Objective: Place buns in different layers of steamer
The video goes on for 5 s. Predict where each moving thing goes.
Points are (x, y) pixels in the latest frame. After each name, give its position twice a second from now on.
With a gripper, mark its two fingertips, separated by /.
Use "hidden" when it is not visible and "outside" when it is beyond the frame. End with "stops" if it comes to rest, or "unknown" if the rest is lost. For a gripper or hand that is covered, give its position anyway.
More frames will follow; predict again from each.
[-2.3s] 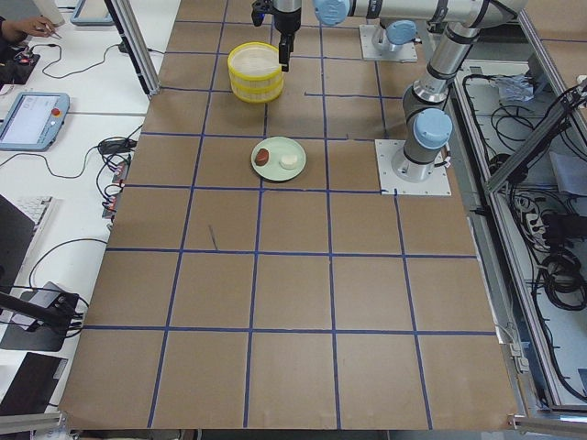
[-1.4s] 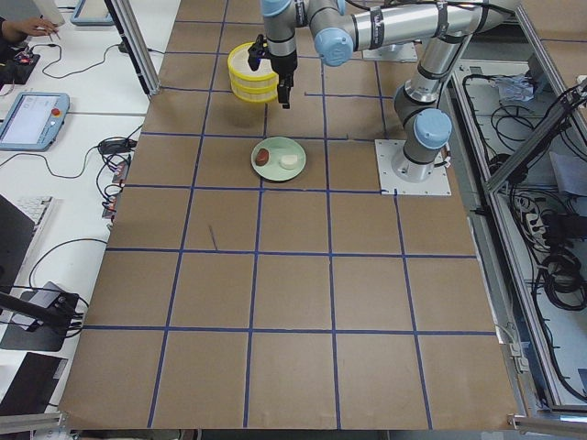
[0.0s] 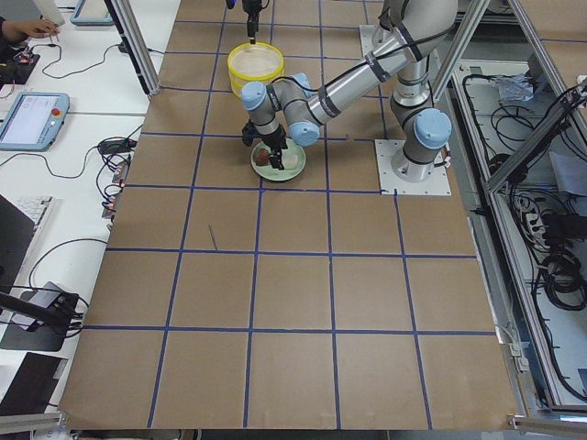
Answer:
white bun: (289, 161) (282, 146) (276, 131) (267, 111) (253, 81) (247, 74) (247, 80) hidden hidden hidden hidden
yellow steamer layer: (255, 65) (255, 61) (256, 57) (256, 54) hidden hidden (260, 8) (258, 12) (255, 21) (251, 38) (248, 55)
robot's left gripper: (283, 169)/(286, 150) (289, 169)/(290, 154) (277, 149)/(277, 147) (269, 107)/(269, 104) (254, 76)/(254, 73) (243, 72)/(243, 69) (245, 77)/(243, 62) (239, 83)/(240, 64) (250, 126)/(251, 107) (272, 159)/(271, 139) (272, 169)/(271, 150)
robot's right gripper: (253, 45)/(256, 33) (254, 56)/(256, 47) (256, 54)/(257, 52) (263, 35)/(263, 34) (259, 3)/(259, 2) (260, 1)/(260, 0) (260, 3)/(260, 2) (260, 3)/(260, 2) (258, 7)/(258, 6) (256, 30)/(256, 29) (256, 41)/(257, 40)

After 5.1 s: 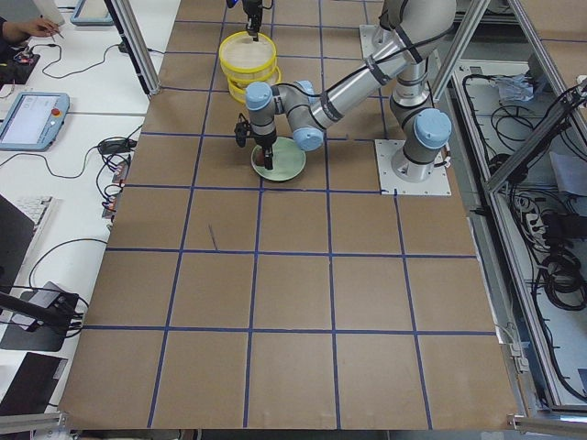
brown bun: (261, 157) (261, 157) (261, 157) (260, 157) (258, 157) (253, 142) (248, 115) (245, 85) (242, 58) (245, 67) (248, 74)
yellow steamer layer: (248, 57) (249, 61) (250, 62) (252, 64) stops
robot's left gripper: (271, 169)/(270, 150) (262, 162)/(260, 143) (262, 161)/(261, 144) (264, 162)/(263, 146) (263, 162)/(263, 157) (253, 147)/(253, 145) (248, 106)/(248, 104) (244, 65)/(243, 63) (243, 61)/(241, 52) (245, 63)/(239, 42) (246, 65)/(246, 44)
robot's right gripper: (256, 42)/(257, 41) (258, 48)/(258, 47) (258, 50)/(259, 49) (260, 52)/(261, 51) (261, 53)/(262, 52) (262, 54)/(263, 52) (258, 40)/(264, 28) outside outside stops

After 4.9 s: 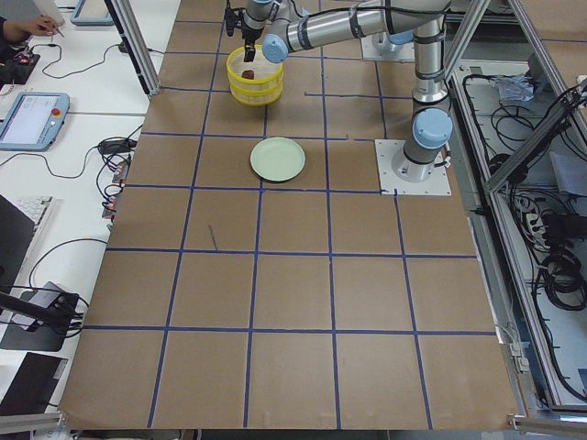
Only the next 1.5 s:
robot's left gripper: (246, 63)/(245, 42) (249, 79)/(252, 58) (283, 77)/(284, 57) (294, 78)/(294, 59)

